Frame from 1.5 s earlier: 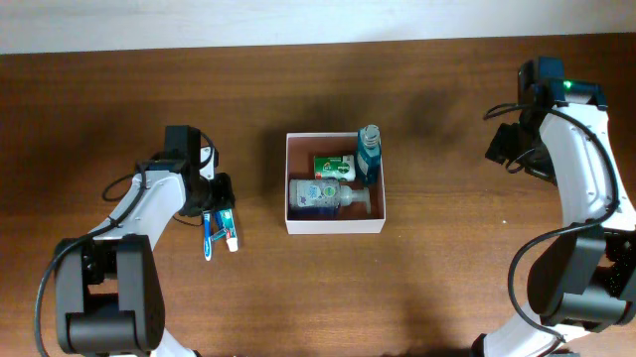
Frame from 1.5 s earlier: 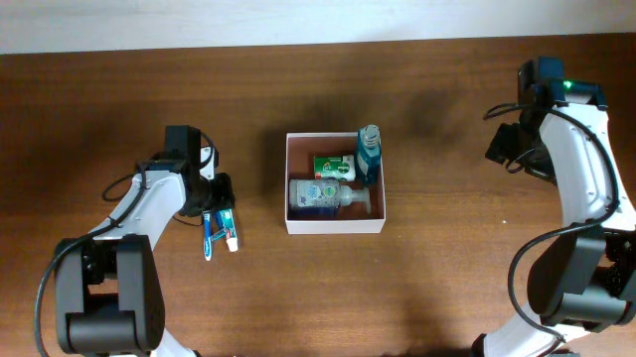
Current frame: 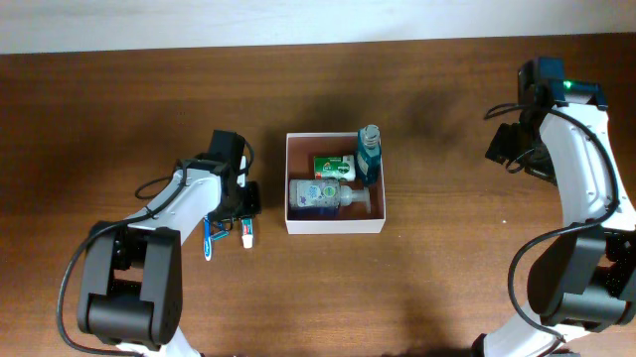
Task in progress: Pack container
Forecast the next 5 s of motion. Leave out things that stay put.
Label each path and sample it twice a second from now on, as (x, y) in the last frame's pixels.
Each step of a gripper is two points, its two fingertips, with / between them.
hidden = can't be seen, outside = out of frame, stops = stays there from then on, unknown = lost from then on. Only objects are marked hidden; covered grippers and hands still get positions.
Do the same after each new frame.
toothpaste tube: (246, 212) (242, 196) (287, 130) (327, 155) (327, 170) (327, 170) (327, 171) (326, 170) (322, 165) stops
robot's left gripper: (244, 214)/(252, 212) (243, 190)/(246, 190) (290, 126)/(292, 128) (332, 148)/(333, 151) (331, 163)/(332, 166) (334, 161)/(335, 163) (334, 162)/(335, 165) (331, 153)/(335, 172) (323, 126)/(332, 146) (215, 136)/(239, 138) (209, 201)/(228, 198)

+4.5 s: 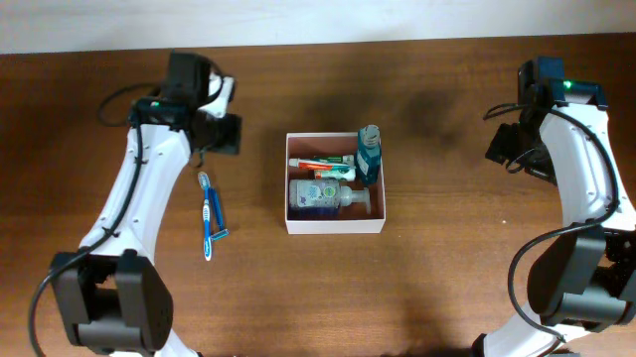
blue disposable razor: (218, 214) (218, 214) (218, 214) (218, 214) (223, 209) (229, 187) (248, 162) (318, 157) (337, 158) stops
robot's left gripper: (215, 136)/(239, 138) (209, 201)/(228, 198) (208, 209)/(223, 204) (213, 214)/(224, 209) (220, 211)/(221, 211) (228, 187)/(230, 187) (252, 154)/(253, 152) (315, 145)/(316, 142) (325, 142)/(326, 140) (329, 152)/(330, 150) (329, 157)/(331, 151)

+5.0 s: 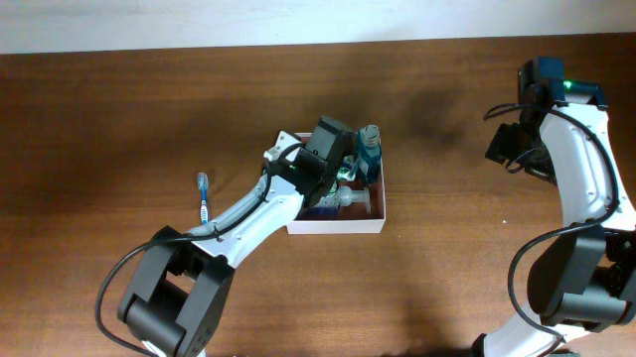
blue and white toothbrush: (206, 216) (206, 216) (206, 216) (206, 216) (206, 216) (206, 216) (206, 216) (206, 216) (206, 219) (208, 181) (258, 157)
robot's left gripper: (329, 157)/(331, 151) (329, 154)/(331, 149) (231, 157)/(235, 149) (183, 217)/(188, 212) (171, 212)/(196, 198) (190, 202)/(213, 197) (193, 214)/(213, 209) (198, 210)/(216, 207) (205, 206)/(207, 206) (201, 169)/(202, 168) (255, 145)/(256, 143)

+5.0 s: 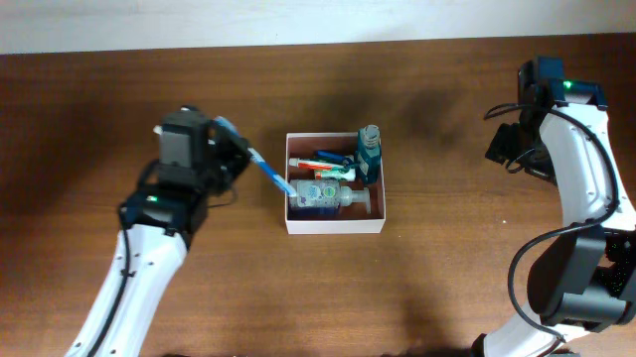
blue and white toothbrush: (255, 157) (295, 165) (335, 174) stops
robot's left gripper: (248, 144)/(249, 143) (314, 162)/(315, 161) (323, 167)/(324, 165) (319, 171)/(319, 170) (323, 175)/(326, 167) (323, 147)/(338, 131) (188, 127)/(222, 100) (176, 138)/(217, 107) stops
robot's right gripper: (505, 162)/(554, 182) (505, 162)/(554, 182) (505, 162)/(554, 182) (505, 162)/(554, 182) (505, 162)/(554, 182) (504, 162)/(554, 182) (505, 162)/(554, 182) (505, 162)/(554, 182) (505, 162)/(555, 182) (548, 72)/(604, 106) (540, 146)/(599, 167)

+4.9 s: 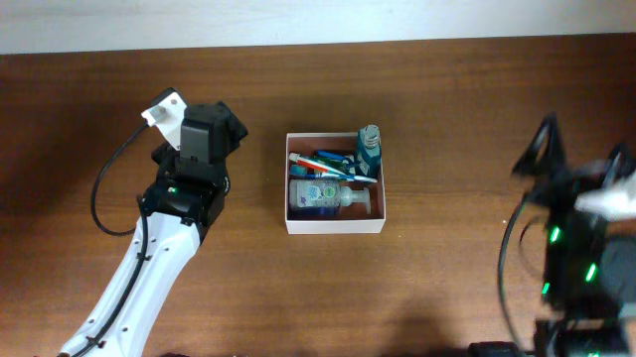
robot's left gripper: (176, 139)/(217, 108) (176, 139)/(217, 108) (176, 139)/(217, 108) (176, 139)/(217, 108) (176, 139)/(217, 108) (176, 139)/(217, 108) (174, 163)/(217, 134) (169, 214)/(210, 185) (158, 251)/(196, 223) (147, 251)/(191, 228) (140, 241)/(192, 227)
robot's right gripper: (547, 126)/(607, 149) (504, 192)/(557, 206) (483, 199)/(537, 208) (463, 212)/(518, 216) stops

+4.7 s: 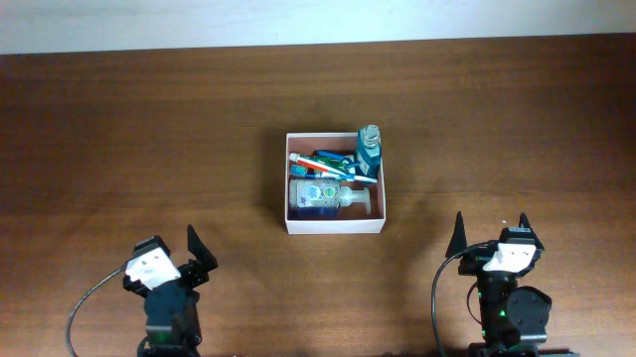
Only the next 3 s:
robot's left gripper: (143, 250)/(189, 229) (138, 238)/(191, 225) (134, 236)/(188, 223) stops

